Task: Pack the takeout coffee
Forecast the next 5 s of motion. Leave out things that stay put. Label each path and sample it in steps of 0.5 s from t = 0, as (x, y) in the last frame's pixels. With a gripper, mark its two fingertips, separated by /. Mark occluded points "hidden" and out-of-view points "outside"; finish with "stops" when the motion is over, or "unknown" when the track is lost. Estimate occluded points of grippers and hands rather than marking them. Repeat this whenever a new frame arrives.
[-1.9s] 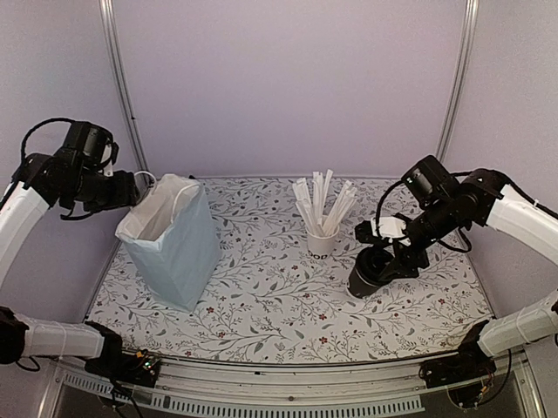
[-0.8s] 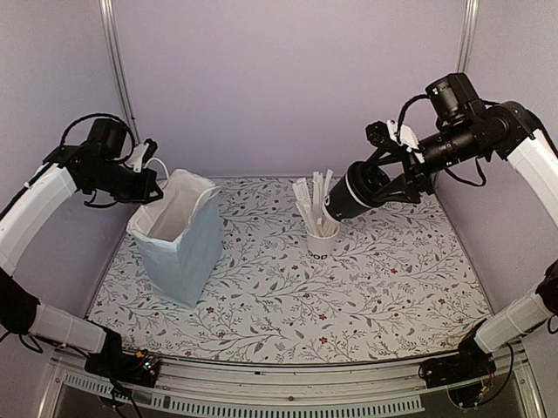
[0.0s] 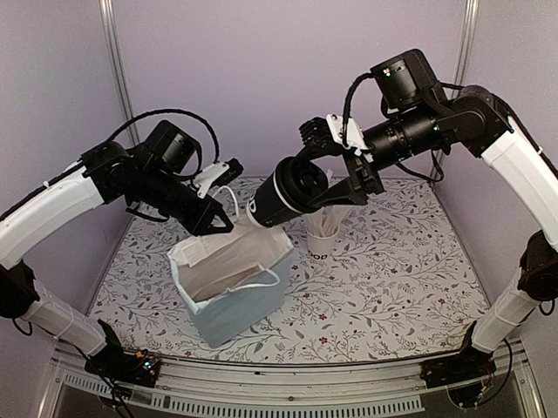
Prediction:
light blue paper bag: (233, 280) (257, 275) (262, 276) (268, 276) (274, 276) (283, 289) (287, 297) (287, 294) (286, 291) (286, 291) (289, 295)
black lidded coffee cup: (286, 192) (286, 236) (284, 241) (290, 257) (295, 272) (305, 282) (309, 287) (306, 284) (302, 282) (299, 283) (300, 288)
brown cardboard cup carrier: hidden (264, 289) (265, 287) (267, 288) (269, 290) (275, 292) stops
robot's left gripper: (231, 229)/(231, 229) (256, 226)/(256, 226) (264, 223)/(264, 223) (263, 212)/(273, 220) (238, 175)/(255, 191) (232, 212)/(251, 221) (256, 234)/(272, 241) (267, 237)/(281, 244) (271, 241)/(284, 248) (279, 243)/(290, 250) (283, 245)/(294, 254)
robot's right gripper: (309, 203)/(298, 162) (305, 247)/(288, 207) (298, 252)/(283, 213) (295, 261)/(281, 225) (308, 277)/(293, 243) (325, 291)/(310, 259) (328, 298)/(312, 267) (321, 292)/(306, 260) (318, 298)/(303, 266) (314, 296)/(301, 264) (320, 305)/(307, 274)

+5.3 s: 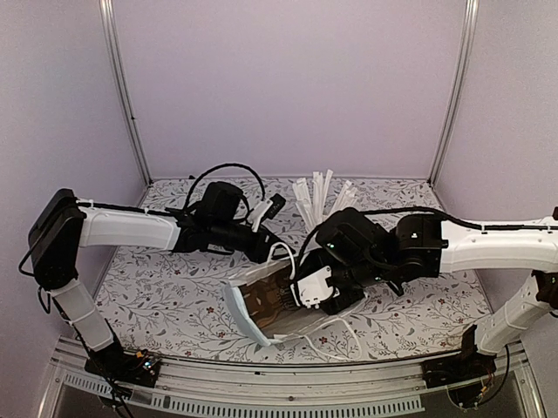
light blue paper bag: (290, 298) (289, 296) (289, 295) (289, 295) (284, 294) (278, 295) (280, 303) (279, 306) (276, 305) stops
black lidded coffee cup: (301, 291) (297, 288) (296, 288) (295, 290) (293, 296) (292, 301) hidden hidden hidden hidden hidden
brown cardboard cup carrier: (276, 295) (276, 295) (276, 295) (275, 297) (274, 304) (273, 310) hidden hidden hidden hidden hidden
robot's left gripper: (283, 245)/(294, 254) (286, 244)/(296, 254) (288, 245)/(297, 254) (288, 247)/(296, 257) (282, 250)/(290, 259) (262, 235)/(271, 243) (251, 226)/(261, 234) (244, 223)/(254, 232) (211, 198)/(220, 210) (222, 240)/(229, 252) (229, 248)/(234, 255)
robot's right gripper: (317, 300)/(306, 269) (310, 297)/(301, 265) (309, 297)/(300, 266) (309, 302)/(299, 271) (304, 304)/(293, 274) (302, 314)/(289, 285) (302, 323)/(291, 295) (298, 323)/(289, 295) (296, 324)/(288, 295) (292, 323)/(285, 294) (286, 321)/(280, 292)

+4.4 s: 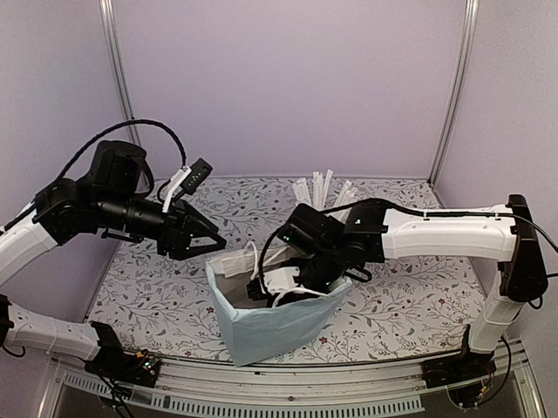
light blue paper bag: (275, 304) (273, 303) (272, 302) (273, 300) (261, 286) (260, 281) (273, 293) (277, 297) (273, 294) stops
black lidded coffee cup: hidden hidden hidden hidden (269, 286) (273, 286) (279, 286) (281, 285) (279, 283) hidden hidden
robot's left gripper: (218, 232)/(225, 245) (229, 248)/(234, 255) (233, 250)/(234, 252) (239, 247)/(239, 248) (227, 234)/(227, 234) (215, 226)/(215, 226) (241, 267)/(241, 267) (246, 286)/(246, 286) (240, 273)/(240, 273) (237, 261)/(237, 261) (239, 265)/(239, 265)
robot's right gripper: (292, 323)/(285, 294) (287, 322)/(281, 294) (286, 320)/(281, 291) (272, 313)/(264, 272) (261, 306)/(248, 260) (270, 291)/(251, 241) (318, 259)/(306, 206) (335, 252)/(325, 201) (334, 288)/(316, 255) (302, 304)/(292, 289) (280, 301)/(268, 281)

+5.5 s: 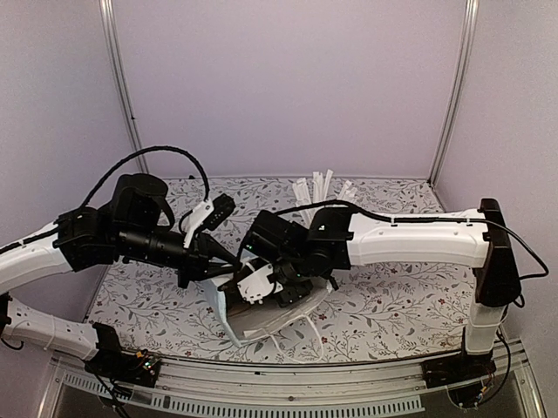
light blue paper bag: (266, 298) (261, 291) (264, 293) (251, 274) (238, 255) (230, 237) (230, 233) (222, 235) (212, 236) stops
black lidded coffee cup: hidden hidden (276, 280) (265, 280) (270, 280) (352, 276) (388, 271) (391, 266) (385, 265) (388, 263) (390, 266)
brown cardboard cup carrier: (255, 292) (249, 289) (250, 288) (242, 278) (235, 269) hidden (230, 251) hidden hidden hidden hidden
robot's left gripper: (240, 266)/(240, 266) (237, 260)/(237, 260) (238, 259)/(238, 259) (232, 240)/(232, 240) (217, 222)/(217, 222) (205, 214)/(205, 214) (190, 205)/(204, 211) (185, 206)/(204, 212) (180, 184)/(202, 190) (189, 188)/(203, 194) (188, 179)/(188, 179)
robot's right gripper: (281, 292)/(268, 263) (277, 282)/(268, 260) (277, 277)/(271, 263) (267, 289)/(261, 273) (284, 272)/(275, 250) (370, 258)/(366, 242) (401, 263)/(403, 257) (396, 257)/(404, 246) (391, 197)/(398, 175) (308, 199)/(308, 172) (237, 193)/(238, 185)

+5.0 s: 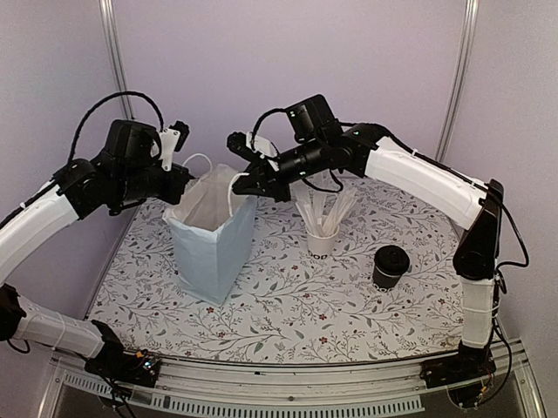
light blue paper bag: (212, 234) (208, 234) (206, 242) (229, 268) (232, 281) (230, 274) (223, 252) (223, 240) (213, 272) stops
robot's left gripper: (187, 177)/(187, 177) (180, 150)/(180, 150) (195, 157)/(195, 157) (185, 182)/(213, 193) (177, 193)/(195, 208) (199, 228)/(206, 235) (206, 190)/(207, 190) (206, 164)/(206, 164) (196, 196)/(214, 214) (157, 174)/(178, 194) (182, 206)/(196, 224)
robot's right gripper: (235, 191)/(235, 188) (192, 195)/(192, 195) (194, 201)/(194, 201) (210, 253)/(202, 198) (271, 286)/(249, 240) (257, 287)/(252, 276) (242, 252)/(241, 251) (239, 217)/(239, 216) (259, 278)/(243, 237) (289, 255)/(271, 203) (353, 233)/(343, 192)

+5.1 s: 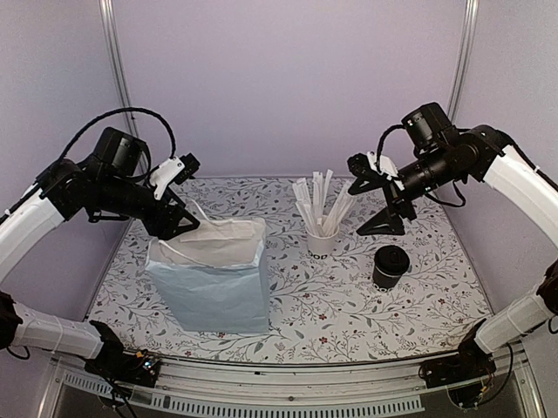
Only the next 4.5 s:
light blue paper bag: (212, 276) (219, 266) (226, 255) (231, 252) (235, 254) (239, 255) stops
robot's left gripper: (184, 207)/(198, 225) (197, 218)/(202, 225) (196, 218)/(196, 219) (208, 221)/(208, 221) (211, 224)/(211, 224) (214, 225)/(214, 226) stops
robot's right gripper: (358, 234)/(350, 194) (369, 233)/(363, 197) (390, 248)/(391, 220) (399, 267)/(398, 237) (398, 267)/(396, 239) (394, 271)/(392, 244) (392, 270)/(390, 242) (392, 267)/(390, 238) (394, 272)/(390, 244) (393, 269)/(390, 248)

